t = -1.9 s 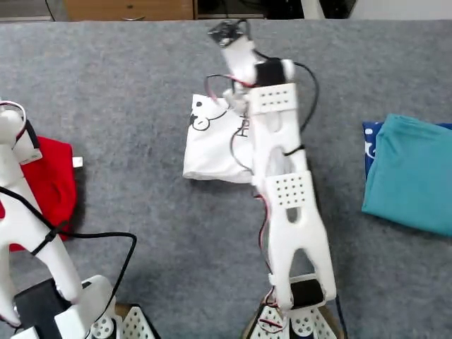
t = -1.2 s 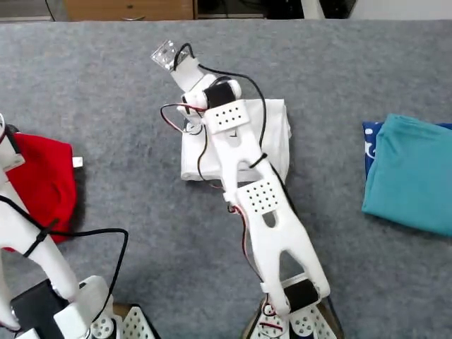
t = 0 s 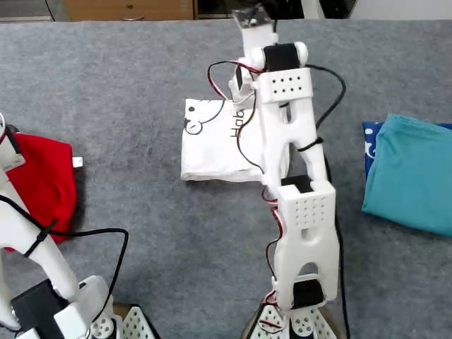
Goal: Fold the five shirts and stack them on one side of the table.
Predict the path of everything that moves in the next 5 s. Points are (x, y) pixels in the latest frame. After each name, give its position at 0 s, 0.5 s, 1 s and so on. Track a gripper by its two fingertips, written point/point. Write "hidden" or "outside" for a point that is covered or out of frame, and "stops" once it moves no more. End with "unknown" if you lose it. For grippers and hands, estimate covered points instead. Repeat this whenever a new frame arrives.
white shirt with bear print: (236, 140) (236, 140) (236, 140) (239, 140) (252, 141) (259, 126) (260, 110) stops
left gripper: (16, 169)/(6, 174) (16, 169)/(6, 174) (16, 169)/(6, 174) (16, 169)/(6, 174) (16, 169)/(6, 174) (17, 170)/(7, 174) (18, 171)/(8, 175) (19, 171)/(9, 175) (22, 170)/(12, 174) (27, 169)/(16, 174) (27, 169)/(16, 174)
right gripper: (246, 107)/(275, 101) (253, 118)/(276, 113) (259, 129)/(276, 126) (266, 136)/(278, 134) (275, 132)/(284, 127) (278, 116)/(284, 108) (277, 101)/(281, 87) (278, 97)/(289, 77) (282, 89)/(305, 69) (284, 88)/(315, 89) (258, 96)/(287, 110)

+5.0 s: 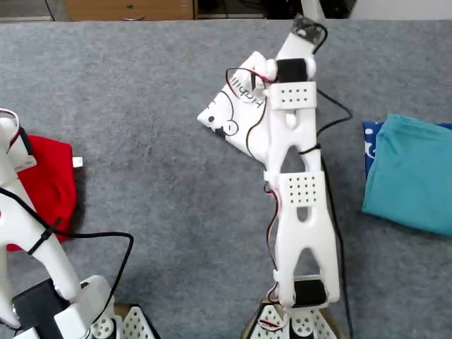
white shirt with bear print: (260, 108) (260, 109) (261, 110) (279, 104) (333, 122) (386, 140) (406, 157) (415, 164) (417, 167) (413, 174) (413, 174)
right gripper: (258, 96)/(287, 110) (263, 104)/(284, 113) (267, 111)/(281, 115) (286, 107)/(296, 108) (341, 114)/(351, 113) (391, 134)/(400, 132) (413, 155)/(423, 153) (429, 166)/(438, 164) (432, 170)/(441, 168) (446, 174)/(451, 171) (403, 182)/(421, 185)

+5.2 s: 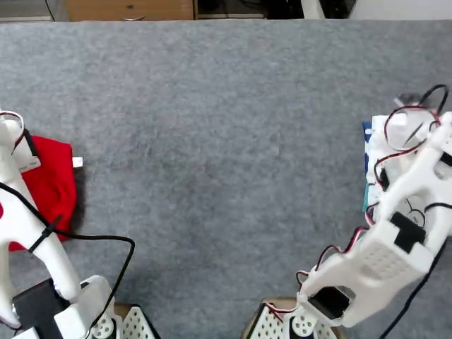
red shirt: (34, 189) (34, 189) (34, 189) (34, 189) (33, 182) (28, 163) (43, 127) (148, 130) (198, 185) (183, 189) (171, 190)
left gripper: (31, 170)/(20, 174) (31, 170)/(19, 174) (37, 182)/(15, 180) (55, 219)/(20, 202) (53, 216)/(26, 202) (33, 177)/(24, 174) (46, 99)/(36, 100) (151, 70)/(135, 66) (145, 131)/(137, 129) (104, 175)/(96, 172) (65, 195)/(44, 194)
right gripper: (386, 186)/(408, 191) (388, 181)/(410, 183) (385, 185)/(407, 181) (368, 215)/(390, 209) (357, 236)/(377, 229) (350, 247)/(367, 242) (350, 249)/(367, 243) (349, 249)/(366, 243) (348, 249)/(365, 243) (321, 236)/(342, 225) (290, 204)/(314, 187)

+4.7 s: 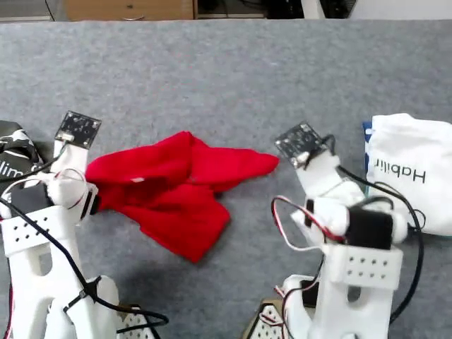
red shirt: (177, 190) (167, 189) (167, 189) (167, 189) (168, 189) (170, 188) (172, 187) (195, 166) (199, 93) (172, 80) (138, 85)
left gripper: (88, 192)/(79, 189) (49, 198)/(21, 198) (19, 230)/(5, 234) (16, 234)/(3, 240) (16, 234)/(3, 240) (16, 234)/(3, 240) (16, 234)/(3, 240) (27, 215)/(14, 221) (36, 207)/(24, 213) stops
right gripper: (311, 232)/(333, 218) (277, 185)/(301, 167) (214, 169)/(233, 145) (168, 170)/(181, 144) (151, 169)/(160, 145) (161, 156)/(168, 140) (171, 143)/(176, 135) (208, 83)/(213, 75) (215, 22)/(220, 14) (195, 12)/(199, 3) (169, 14)/(173, 4)

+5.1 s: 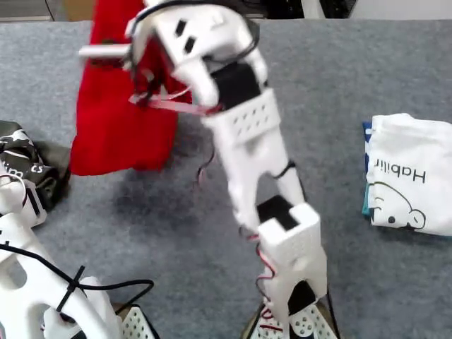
red shirt: (131, 86) (162, 99) (181, 106) (188, 107) (188, 107) (188, 107) (193, 103) (212, 95) (215, 80) (219, 76) (220, 120)
left gripper: (38, 206)/(25, 212) (56, 188)/(42, 191) (104, 154)/(83, 153) (134, 135)/(113, 132) (144, 126)/(129, 122) (152, 116)/(143, 113) (151, 99)/(142, 96) (136, 66)/(127, 64) (96, 22)/(86, 21) (66, 10)/(54, 8) outside
right gripper: (164, 14)/(168, 4) (226, 50)/(228, 41) (280, 85)/(284, 76) (299, 94)/(304, 85) (299, 94)/(304, 86) (299, 94)/(304, 85) (305, 83)/(310, 75) (319, 53)/(326, 45) (358, 22)/(366, 14) (393, 25)/(403, 15) (413, 66)/(429, 53)

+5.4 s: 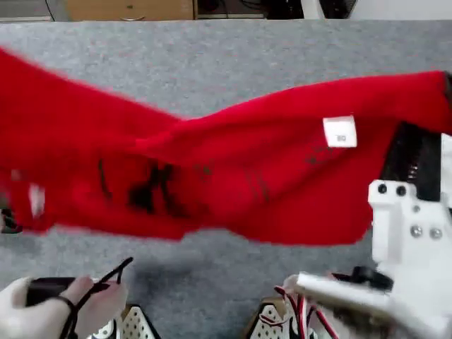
red shirt: (219, 164) (209, 177) (215, 180) (218, 154) (219, 152) (222, 174) (227, 185) (226, 188) stops
left gripper: outside (114, 54)/(106, 51) (148, 76)/(141, 73) (148, 50)/(140, 47) (140, 68)/(132, 65) (148, 117)/(141, 112) (160, 201)/(152, 196) (169, 256)/(162, 250) (163, 255)/(148, 243) (157, 254)/(136, 237) (153, 251)/(133, 234)
right gripper: (427, 106)/(448, 88) (339, 100)/(347, 93) (309, 103)/(316, 96) (301, 69)/(308, 62) (297, 71)/(304, 64) (299, 100)/(307, 94) (312, 137)/(319, 130) (335, 151)/(343, 146) (333, 155)/(350, 147) (336, 156)/(359, 145) (350, 148)/(376, 137)

